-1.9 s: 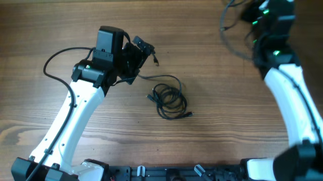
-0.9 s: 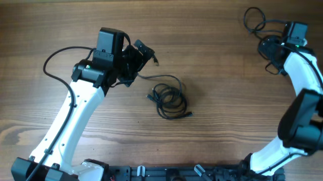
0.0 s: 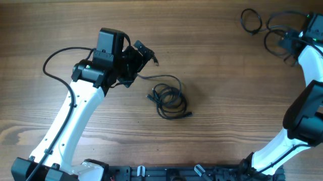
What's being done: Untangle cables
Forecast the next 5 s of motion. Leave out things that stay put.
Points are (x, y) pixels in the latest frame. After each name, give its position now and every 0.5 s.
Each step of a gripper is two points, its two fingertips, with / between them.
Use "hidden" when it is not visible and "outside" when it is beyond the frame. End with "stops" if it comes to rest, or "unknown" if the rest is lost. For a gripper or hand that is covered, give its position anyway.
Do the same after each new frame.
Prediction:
black cable with small loop: (264, 25) (260, 26) hidden (303, 7) stops
curly black cable: (158, 82) (158, 82) (158, 82) (158, 82) (158, 82) (158, 82) (158, 82) (158, 82) (158, 81) (159, 78) (161, 71)
robot's left gripper: (137, 73)/(153, 53) (136, 73)/(152, 53) (135, 74)/(151, 54) (135, 74)/(151, 54) (121, 76)/(135, 55) (107, 85)/(123, 64) (107, 88)/(123, 67) (102, 89)/(118, 68) stops
robot's right gripper: (286, 39)/(304, 50) (292, 39)/(292, 39) (296, 6)/(320, 18) (296, 8)/(318, 21) (300, 18)/outside (281, 29)/(312, 45) (218, 68)/(238, 77) (170, 80)/(184, 80) (172, 82)/(183, 80) (176, 84)/(176, 84) (178, 57)/(178, 57)

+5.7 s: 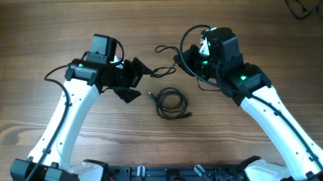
curly black cable: (166, 63) (161, 65) (158, 67) (156, 68) (154, 70) (154, 69) (154, 66) (152, 64) (152, 67) (154, 71) (158, 75)
robot's left gripper: (141, 92)/(153, 73) (148, 80)/(152, 72) (144, 76)/(146, 72) (144, 78)/(147, 73) (139, 71)/(139, 71) (137, 71)/(138, 69) (138, 82)/(143, 72) (138, 81)/(142, 72) (140, 75)/(141, 74) (138, 72)/(138, 72) (137, 71)/(137, 71)
robot's right gripper: (175, 58)/(175, 58) (168, 62)/(168, 62) (168, 62)/(168, 62) (167, 59)/(167, 59) (171, 75)/(171, 75) (167, 79)/(167, 79) (163, 63)/(163, 63) (160, 58)/(160, 59) (160, 61)/(160, 61) (163, 75)/(164, 75) (170, 77)/(170, 78)

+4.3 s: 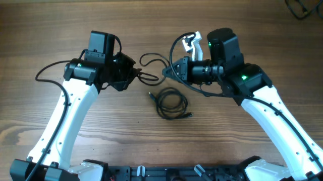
curly black cable: (153, 70) (154, 72) (165, 78) (155, 61) (150, 64) (150, 65) (154, 76) (165, 76) (212, 41) (285, 33) (284, 37)
robot's left gripper: (138, 72)/(138, 72) (137, 72)/(137, 72) (136, 67)/(136, 67) (131, 83)/(139, 67) (136, 75)/(138, 72) (139, 76)/(141, 72) (138, 71)/(138, 71) (136, 67)/(136, 67) (123, 87)/(132, 68) (121, 89)/(131, 68) (120, 90)/(132, 67)
robot's right gripper: (164, 73)/(164, 73) (169, 78)/(170, 78) (172, 81)/(172, 81) (165, 61)/(165, 61) (160, 62)/(160, 62) (160, 59)/(160, 59) (164, 72)/(164, 72) (180, 86)/(180, 86) (202, 36)/(203, 36) (291, 19)/(291, 20) (290, 37)/(294, 60)

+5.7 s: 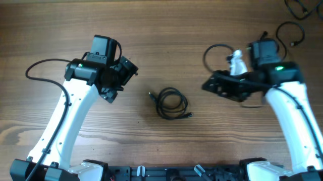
long black USB cable: (171, 104) (167, 95) (162, 87) (158, 82) (156, 85) (147, 71) (171, 81) (170, 80) (169, 79) (163, 80) (156, 85)
robot's left gripper: (117, 92)/(134, 71) (108, 95)/(124, 74) (112, 94)/(126, 77) (128, 89)/(146, 76) (140, 83)/(158, 81) (116, 85)/(127, 79) (91, 92)/(104, 78) (140, 91)/(159, 84) (160, 91)/(165, 68) (162, 78)/(162, 78) (134, 96)/(134, 96)
robot's right gripper: (203, 87)/(219, 93) (175, 106)/(185, 113) (164, 95)/(165, 95) (166, 76)/(167, 76) (167, 77)/(167, 78) (166, 74)/(166, 74) (176, 73)/(176, 73) (185, 70)/(185, 70) (181, 65)/(181, 65) (175, 66)/(176, 69) (178, 78)/(195, 89)

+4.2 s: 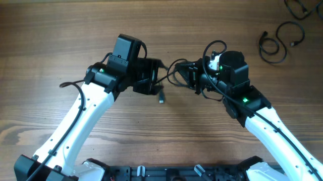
long black USB cable: (169, 79) (159, 81) (154, 88) (155, 89) (155, 89) (155, 89) (156, 88) (165, 85) (178, 86) (176, 92) (169, 93)
robot's left gripper: (163, 86)/(166, 68) (152, 86)/(152, 86) (131, 95)/(131, 95) (132, 94)/(133, 94) (133, 92)/(134, 92) (134, 92)/(134, 92) (134, 92)/(134, 92) (134, 91)/(134, 91) (122, 97)/(122, 97) (89, 99)/(89, 99) (75, 102)/(75, 102)
robot's right gripper: (176, 66)/(176, 66) (176, 66)/(186, 84) (178, 78)/(196, 89) (178, 81)/(195, 86) (181, 81)/(190, 84) (180, 80)/(186, 81) (182, 82)/(182, 82) (204, 48)/(205, 48) (258, 47)/(258, 47) (264, 62)/(264, 62) (269, 65)/(269, 65)

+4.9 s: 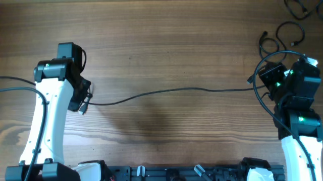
long black USB cable: (172, 94) (158, 91) (152, 89) (154, 89) (164, 89) (200, 88) (235, 87) (280, 92) (302, 96) (283, 96) (277, 95)
robot's left gripper: (77, 102)/(77, 102) (82, 102)/(82, 102) (94, 99)/(94, 99) (95, 99)/(95, 98) (99, 101)/(99, 101) (92, 112)/(108, 90) (91, 111)/(107, 89) stops
robot's right gripper: (269, 65)/(270, 65) (261, 58)/(267, 67) (199, 64)/(209, 74) (137, 79)/(147, 94) (137, 85)/(139, 89) (159, 70)/(159, 70) (235, 64)/(235, 64) outside outside (277, 84)/(278, 84) (253, 73)/(268, 82)

